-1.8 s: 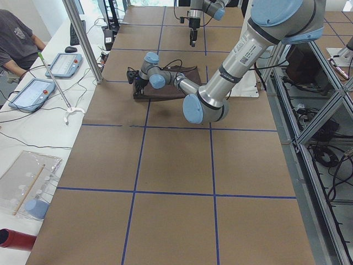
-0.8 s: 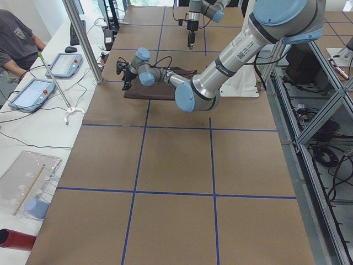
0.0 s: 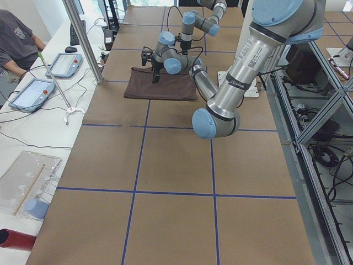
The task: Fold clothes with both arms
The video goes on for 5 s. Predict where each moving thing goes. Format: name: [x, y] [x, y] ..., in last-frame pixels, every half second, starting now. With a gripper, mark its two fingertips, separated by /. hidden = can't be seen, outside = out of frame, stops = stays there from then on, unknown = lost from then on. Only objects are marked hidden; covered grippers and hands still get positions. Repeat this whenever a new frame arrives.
robot's left gripper: [153, 83]/[153, 72] [159, 83]/[159, 71] stops
robot's right gripper: [184, 66]/[183, 60] [187, 75]/[186, 67] [191, 75]/[190, 66] [192, 75]/[191, 66] [190, 74]/[189, 65] [189, 70]/[188, 61] [190, 66]/[188, 57] [187, 70]/[185, 62] [188, 73]/[186, 65] stops

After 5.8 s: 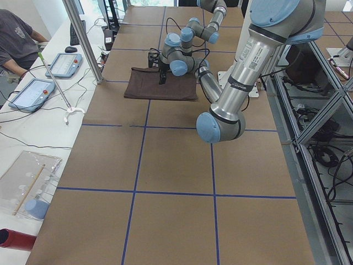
robot's left gripper: [160, 84]/[160, 73] [160, 84]/[160, 72] [160, 84]/[160, 72] [160, 84]/[160, 72] [160, 84]/[160, 72] [160, 84]/[160, 73] [160, 84]/[160, 72] [160, 84]/[160, 72] [167, 89]/[165, 78] [187, 96]/[181, 85] [198, 100]/[192, 91]
robot's right gripper: [188, 70]/[187, 61] [188, 64]/[186, 56] [185, 68]/[183, 59] [188, 74]/[186, 65] [189, 74]/[187, 65] [187, 72]/[186, 63] [187, 70]/[185, 61] [187, 66]/[185, 57] [186, 62]/[184, 54] stops

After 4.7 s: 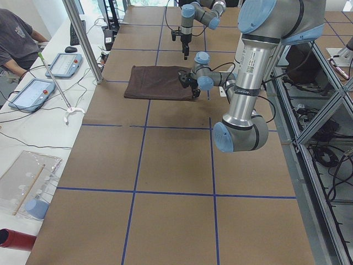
robot's left gripper: [193, 98]/[187, 88] [199, 101]/[193, 91] [196, 102]/[191, 93] [195, 101]/[190, 93] [195, 101]/[190, 94] [194, 99]/[191, 95] [193, 97]/[193, 97] [193, 95]/[193, 94] [193, 93]/[193, 92] stops
robot's right gripper: [186, 60]/[184, 54] [186, 60]/[184, 54] [186, 60]/[184, 54] [185, 60]/[184, 54] [185, 59]/[183, 53] [184, 58]/[183, 52] [183, 58]/[183, 52] [184, 60]/[185, 54] [188, 67]/[193, 61] [187, 72]/[194, 67] [189, 75]/[196, 69]

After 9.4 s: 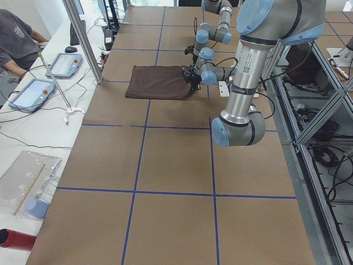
dark brown cloth: [162, 83] [162, 83] [162, 82] [163, 82] [163, 82] [168, 82] [175, 82] [175, 83] [171, 84] [167, 86] [166, 86]
robot's left gripper: [191, 91]/[191, 90] [191, 91]/[191, 90] [191, 91]/[191, 90] [191, 90]/[191, 90] [192, 90]/[191, 89] [197, 83]/[197, 82] [210, 76]/[210, 75] [197, 76]/[197, 76] [175, 82]/[175, 82] [170, 85]/[170, 84] [151, 89]/[151, 87]
robot's right gripper: [193, 75]/[198, 70] [192, 75]/[197, 70] [193, 74]/[196, 71] [194, 73]/[195, 73] [194, 72]/[194, 72] [195, 68]/[195, 67] [201, 63]/[201, 63] [192, 64]/[193, 63] [170, 65]/[171, 64] [163, 68]/[163, 67] [154, 71]/[155, 71]

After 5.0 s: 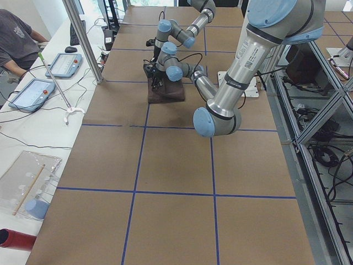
robot's left gripper: [152, 88]/[152, 87] [136, 95]/[133, 87] [140, 97]/[138, 85] [135, 109]/[137, 97] [117, 144]/[127, 131] [115, 175]/[130, 160] [126, 189]/[139, 173] [136, 201]/[146, 182] [143, 188]/[150, 169] stops
robot's right gripper: [155, 71]/[155, 71] [137, 66]/[144, 64] [135, 52]/[141, 49] [144, 29]/[147, 25] [160, 17]/[160, 14] [174, 10]/[173, 6] [176, 2]/outside [176, 2]/outside [177, 2]/outside [178, 2]/outside [181, 4]/[181, 0]

